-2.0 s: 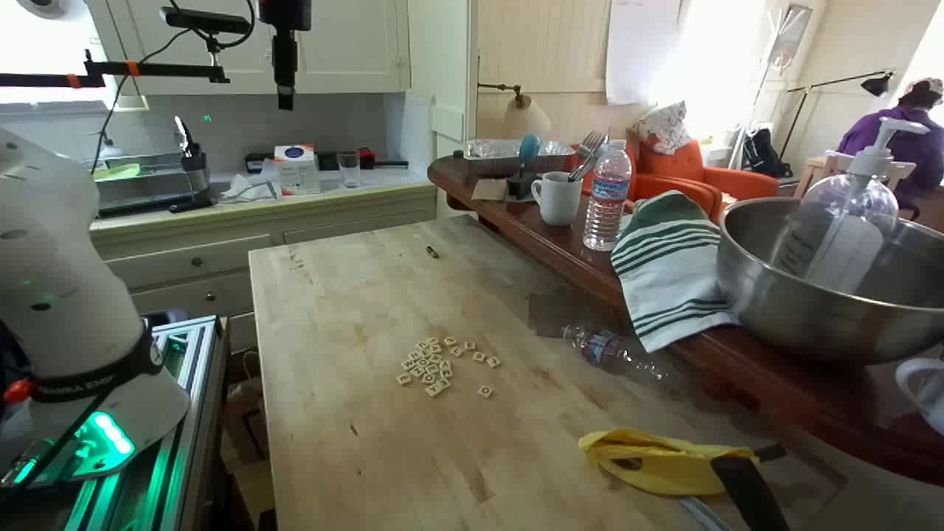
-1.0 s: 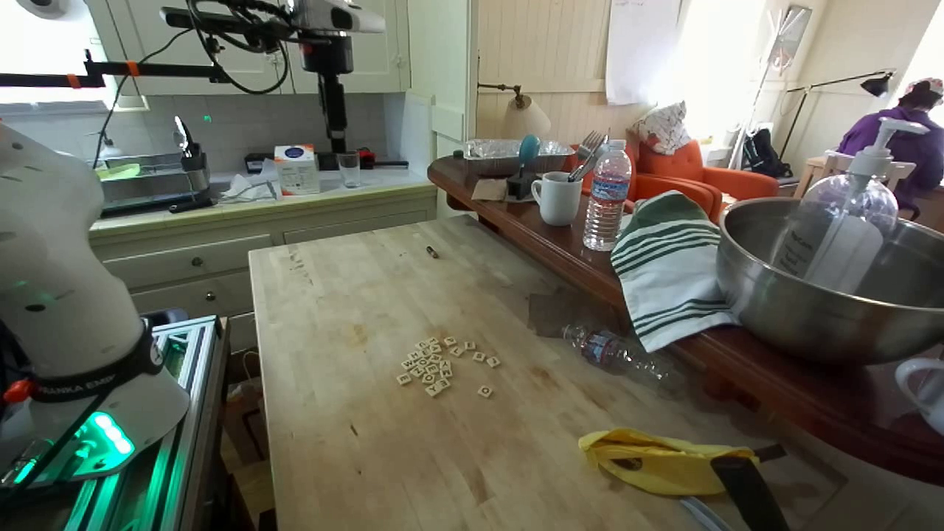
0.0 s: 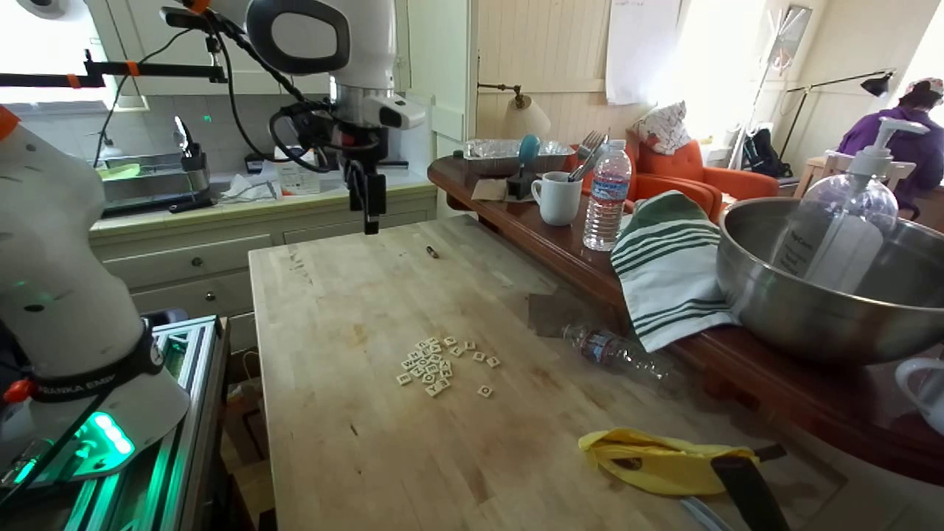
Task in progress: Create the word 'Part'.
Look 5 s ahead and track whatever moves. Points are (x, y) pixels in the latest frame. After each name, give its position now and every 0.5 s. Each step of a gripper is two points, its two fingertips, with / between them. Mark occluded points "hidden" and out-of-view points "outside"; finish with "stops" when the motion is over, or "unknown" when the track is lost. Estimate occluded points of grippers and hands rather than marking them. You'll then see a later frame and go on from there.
gripper: (372, 234)/(357, 212) (392, 266)/(375, 251) (416, 309)/(409, 302) (430, 324)/(429, 324) (437, 328)/(437, 328) (449, 331)/(449, 331) (453, 339)/(453, 339) (458, 334)/(457, 333) (453, 325)/(453, 325) (452, 319)/(452, 318) (446, 331)/(445, 331)

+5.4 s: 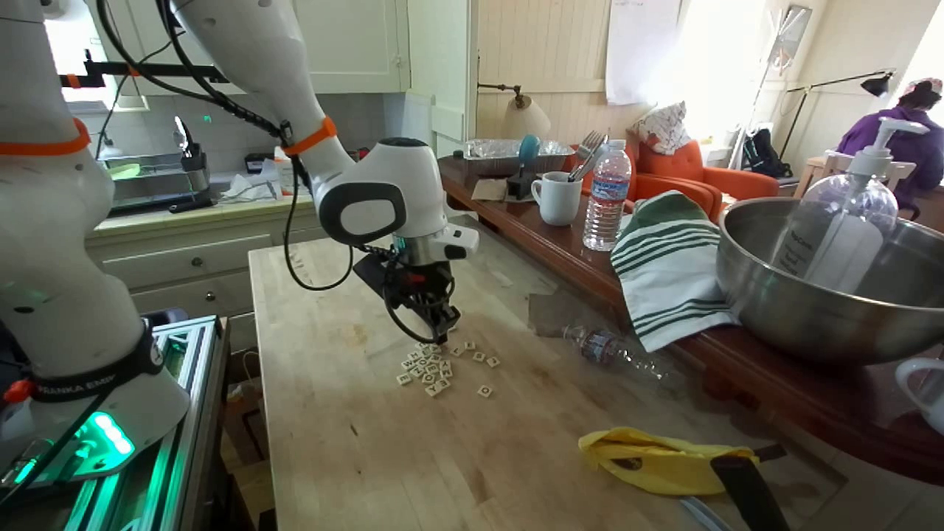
cream letter tile: (437, 348) (437, 348) (445, 347) (449, 343) (452, 339) (454, 336) (454, 333) (453, 331) (453, 330) (453, 330) hidden
gripper: (441, 341)/(441, 341) (437, 347)/(437, 347) (447, 344)/(447, 344) (453, 338)/(453, 337) (456, 334)/(455, 334) (456, 332)/(456, 332) (456, 328)/(456, 328) (455, 327)/(455, 327) (452, 326)/(451, 325) (452, 325)/(452, 325) (446, 346)/(446, 345)

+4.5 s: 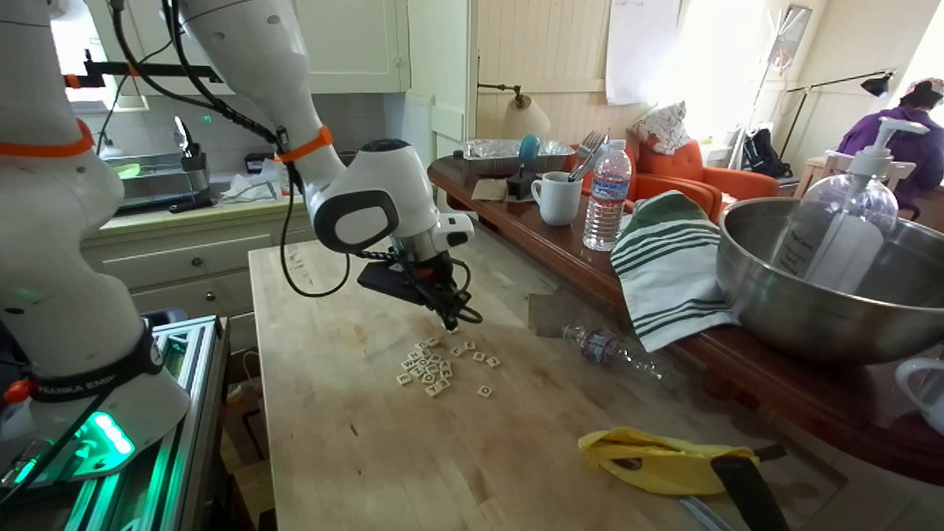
cream letter tile: (435, 358) (435, 358) (435, 358) (435, 358) (439, 354) (446, 348) (452, 345) stops
gripper: (453, 326)/(452, 326) (445, 346)/(445, 346) (442, 354)/(441, 353) (435, 357)/(435, 356) (440, 351)/(440, 351) (448, 345)/(448, 345) (456, 340)/(455, 340) (458, 337)/(458, 337) (463, 328)/(463, 328) (462, 340)/(462, 340) (457, 337)/(457, 337)

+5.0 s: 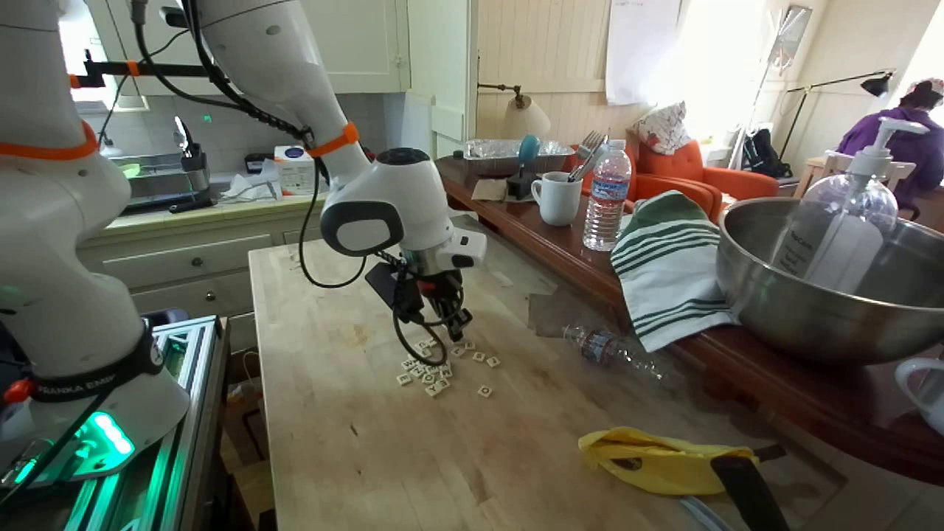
gripper: (457, 337)/(457, 337) (459, 337)/(459, 337) (458, 333)/(458, 333) (458, 332)/(457, 332) (458, 332)/(457, 332) (462, 327)/(461, 327) (464, 313)/(464, 313) (454, 316)/(454, 316) (448, 319)/(448, 319) (444, 323)/(443, 323) (438, 336)/(437, 336)

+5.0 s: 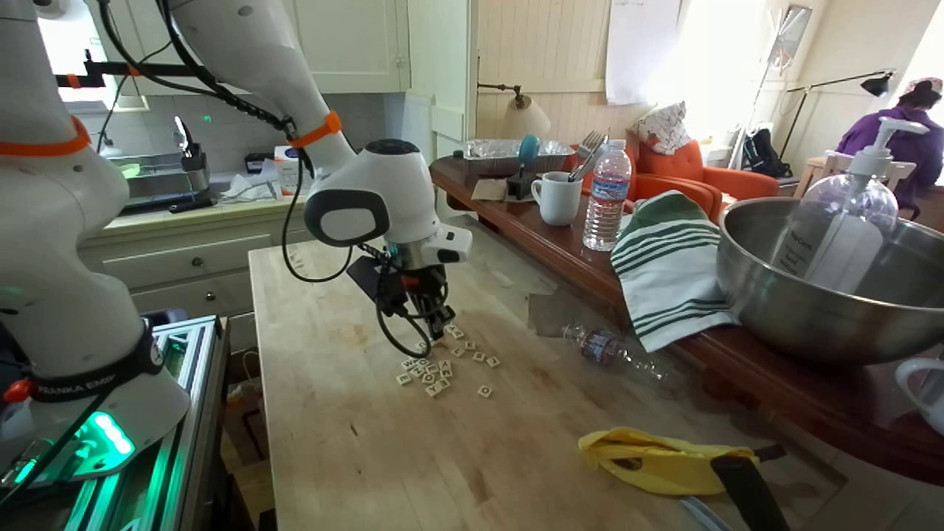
cream letter tile: (432, 341) (433, 341) (444, 348) (458, 346) (472, 345) (482, 344) (479, 343) (470, 341) (464, 341) stops
cream letter tile: (469, 345) (469, 345) (469, 345) (477, 343) (486, 342) stops
gripper: (438, 336)/(437, 336) (437, 340)/(437, 340) (447, 347)/(447, 347) (461, 347)/(460, 347) (475, 344)/(475, 344) (488, 342)/(488, 342) (483, 339)/(483, 339) (473, 337)/(473, 337) (468, 338)/(468, 338) stops

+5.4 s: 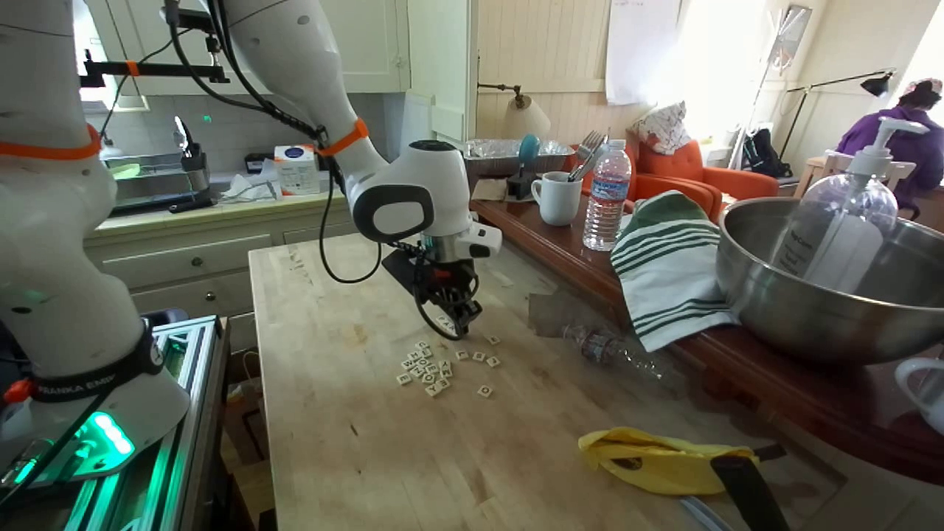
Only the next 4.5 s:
gripper: (463, 333)/(462, 332) (460, 330)/(460, 330) (457, 329)/(457, 329) (454, 322)/(454, 322) (454, 315)/(445, 308) (453, 316)/(431, 300) (448, 322)/(424, 304) stops

